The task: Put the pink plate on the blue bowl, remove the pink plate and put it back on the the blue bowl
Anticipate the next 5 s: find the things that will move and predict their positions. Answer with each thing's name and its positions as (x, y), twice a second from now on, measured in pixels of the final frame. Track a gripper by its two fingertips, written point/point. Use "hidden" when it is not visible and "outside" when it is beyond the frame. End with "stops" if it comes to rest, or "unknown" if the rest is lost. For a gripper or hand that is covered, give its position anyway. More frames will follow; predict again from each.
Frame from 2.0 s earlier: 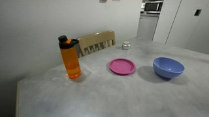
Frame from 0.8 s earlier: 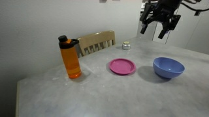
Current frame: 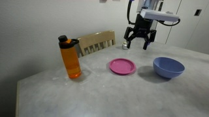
pink plate: (122, 66) (122, 66) (122, 66) (122, 66) (122, 66) (122, 66) (123, 64) (124, 62) (127, 58) (133, 54) (148, 50)
gripper: (144, 49)/(129, 48) (143, 49)/(129, 48) (134, 53)/(121, 56) (123, 59)/(112, 63) (120, 62)/(109, 67) (118, 63)/(108, 67) (114, 66)/(110, 67) (114, 64)/(113, 65) (118, 58)/(117, 59) (123, 52)/(122, 53) (136, 48)/(134, 49)

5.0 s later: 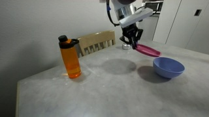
pink plate: (148, 50) (162, 57) (177, 63) (175, 63) (171, 62) (175, 63) (172, 63) stops
gripper: (136, 48)/(134, 49) (150, 52)/(148, 53) (163, 62)/(161, 63) (159, 61)/(157, 62) (155, 59)/(153, 60) (160, 61)/(157, 61) (156, 60)/(154, 61) (155, 61)/(153, 62) (156, 63)/(154, 64) (153, 65)/(152, 65) (154, 64)/(147, 67)

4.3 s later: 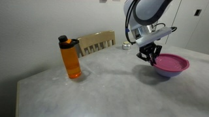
pink plate: (171, 63) (171, 63) (171, 63) (170, 63) (170, 63) (170, 63) (170, 63) (169, 62) (169, 62) (166, 62) (154, 57)
blue bowl: (169, 67) (170, 67) (171, 67) (171, 67) (171, 67) (171, 67) (171, 67) (171, 67) (172, 67) (174, 68) (174, 68)
gripper: (155, 64)/(153, 65) (153, 64)/(149, 66) (156, 61)/(144, 65) (160, 53)/(143, 59) (154, 48)/(137, 50) (153, 55)/(137, 52) (156, 58)/(140, 56) (154, 61)/(145, 60) (150, 61)/(149, 61) (155, 60)/(153, 60) (151, 50)/(149, 51)

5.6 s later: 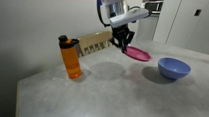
pink plate: (137, 54) (126, 64) (124, 67) (123, 67) stops
gripper: (125, 52)/(123, 52) (115, 64)/(114, 65) (114, 70)/(112, 71) (114, 66)/(106, 71) (109, 55)/(98, 60) (119, 52)/(107, 54) (134, 59)/(122, 61) (139, 60)/(128, 62) (138, 62)/(127, 63) (136, 63)/(128, 64) (134, 64)/(127, 65)

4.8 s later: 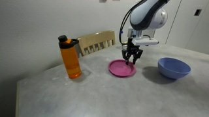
pink plate: (122, 68) (122, 68) (121, 67) (120, 66) (119, 64) (117, 61) (116, 59) (116, 61) (116, 63) stops
gripper: (134, 64)/(128, 65) (135, 63)/(129, 64) (133, 63)/(131, 63) (132, 62)/(130, 63) (130, 61)/(129, 62) (128, 57)/(126, 57) (126, 52)/(125, 52) (126, 46)/(125, 46) (128, 45)/(125, 45) (132, 53)/(124, 54) (133, 55)/(123, 56)

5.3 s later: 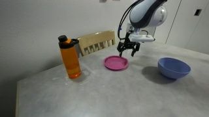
pink plate: (116, 63) (116, 63) (115, 63) (114, 63) (114, 63) (113, 61) (116, 59) (125, 57) (136, 56) (149, 54) (162, 55)
blue bowl: (174, 68) (174, 68) (174, 68) (174, 68) (174, 68) (174, 68) (174, 68) (174, 68) (175, 69) (180, 70) (189, 74)
gripper: (132, 56)/(121, 57) (131, 59)/(120, 59) (130, 60)/(119, 60) (128, 61)/(120, 61) (124, 61)/(123, 61) (123, 60)/(122, 60) (126, 56)/(125, 55) (136, 53)/(135, 53) (143, 50)/(142, 50) (154, 47)/(154, 47) (165, 49)/(165, 49)

